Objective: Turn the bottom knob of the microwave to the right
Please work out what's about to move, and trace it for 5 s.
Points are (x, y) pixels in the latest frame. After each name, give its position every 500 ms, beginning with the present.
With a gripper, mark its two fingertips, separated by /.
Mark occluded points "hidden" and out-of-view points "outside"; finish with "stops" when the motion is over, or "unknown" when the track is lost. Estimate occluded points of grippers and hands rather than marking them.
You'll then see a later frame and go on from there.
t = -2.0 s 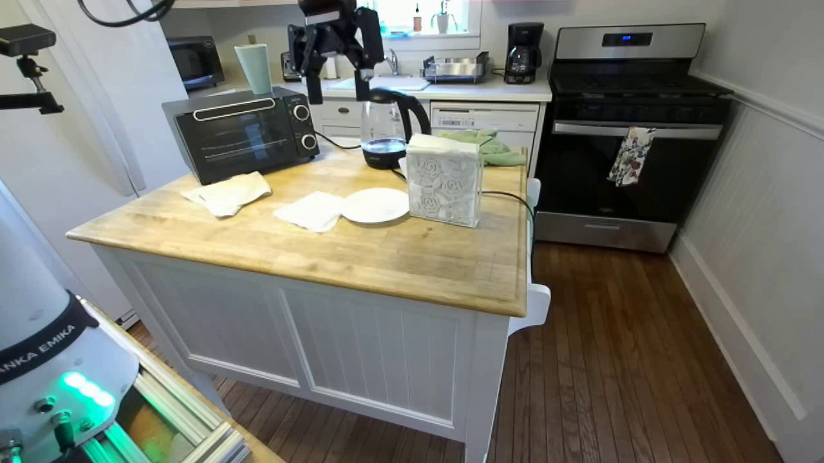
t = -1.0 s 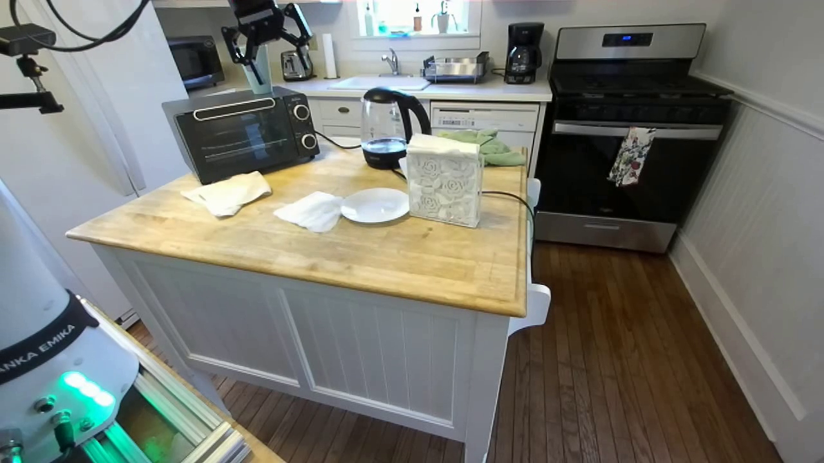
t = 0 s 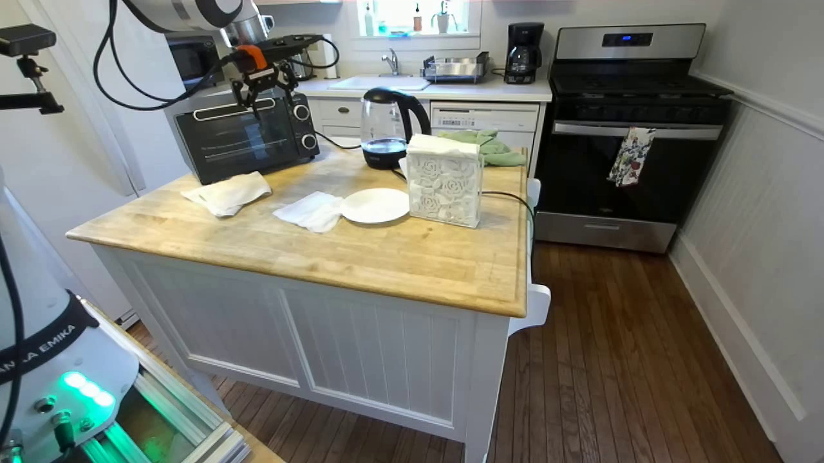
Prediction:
gripper: (291, 105)/(260, 118) (291, 105)/(261, 118) (302, 123)/(278, 137) (305, 127)/(287, 143) (305, 128)/(287, 144) (302, 135)/(284, 150) (304, 135)/(287, 150) (308, 135)/(291, 151) (310, 135)/(293, 152) stops

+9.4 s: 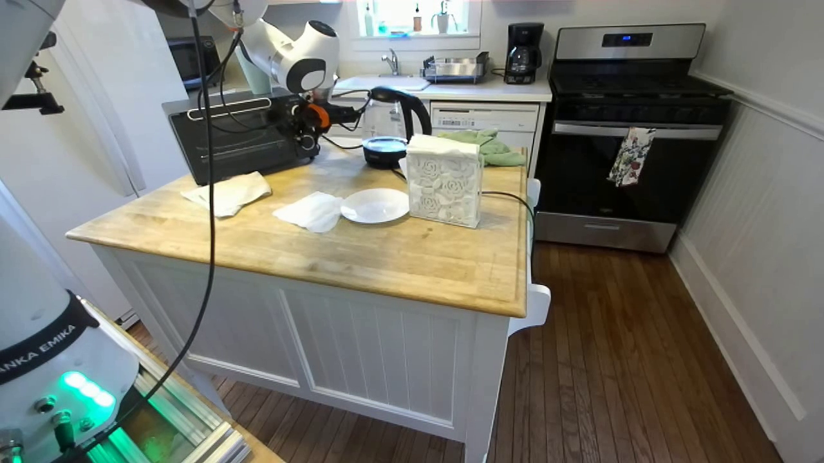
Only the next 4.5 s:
gripper: (315, 142)/(302, 144) (311, 144)/(297, 144) (311, 146)/(297, 144) (311, 147)/(298, 143) (312, 149)/(298, 144) (328, 145)/(302, 136) (328, 145)/(300, 140) (320, 134)/(290, 134) (322, 119)/(289, 122) (304, 109)/(269, 111)

